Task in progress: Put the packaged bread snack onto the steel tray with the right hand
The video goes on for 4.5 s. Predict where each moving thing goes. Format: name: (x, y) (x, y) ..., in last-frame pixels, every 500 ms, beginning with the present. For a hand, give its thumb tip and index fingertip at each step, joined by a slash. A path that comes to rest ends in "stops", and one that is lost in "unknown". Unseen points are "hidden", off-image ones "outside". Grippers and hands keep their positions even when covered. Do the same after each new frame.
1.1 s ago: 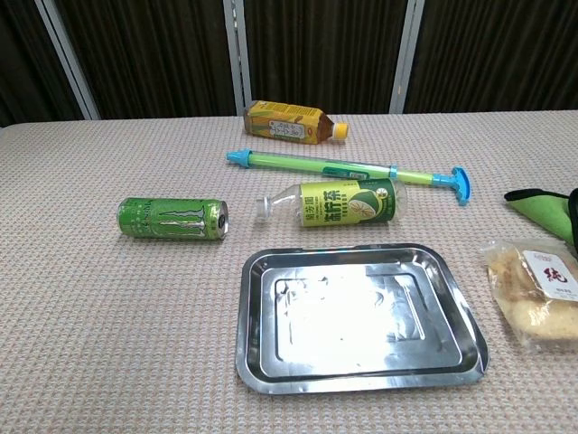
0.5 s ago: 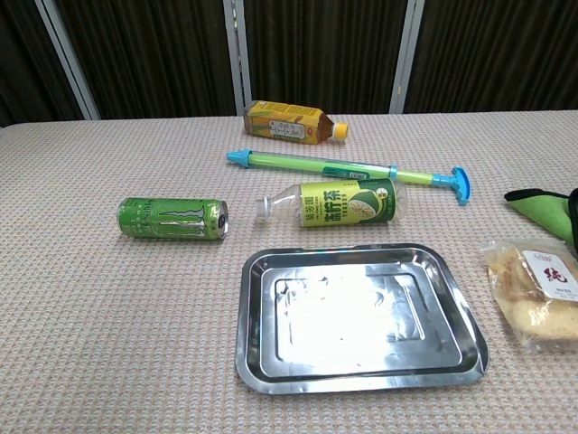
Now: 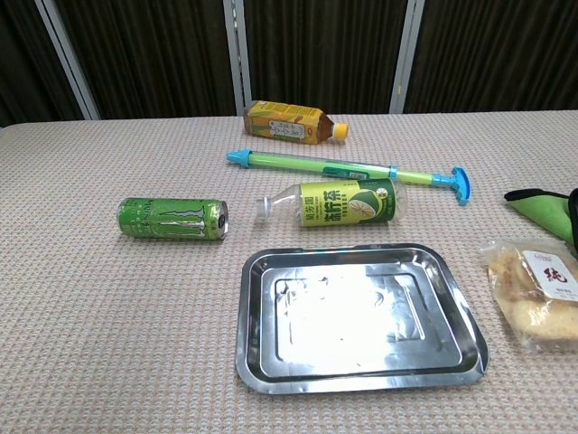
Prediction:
packaged bread snack: (541, 294) (541, 294) (541, 294) (541, 294) (544, 293) (544, 284) (468, 267) (367, 278) (340, 316) (340, 316)
right robot hand: outside outside (573, 289)/(544, 168) (552, 335)/(467, 228) (551, 347)/(475, 259) (535, 323)/(505, 277) (455, 304)/(422, 253) (363, 307)/(314, 246) (379, 290)/(283, 190) (547, 211)/(483, 99)

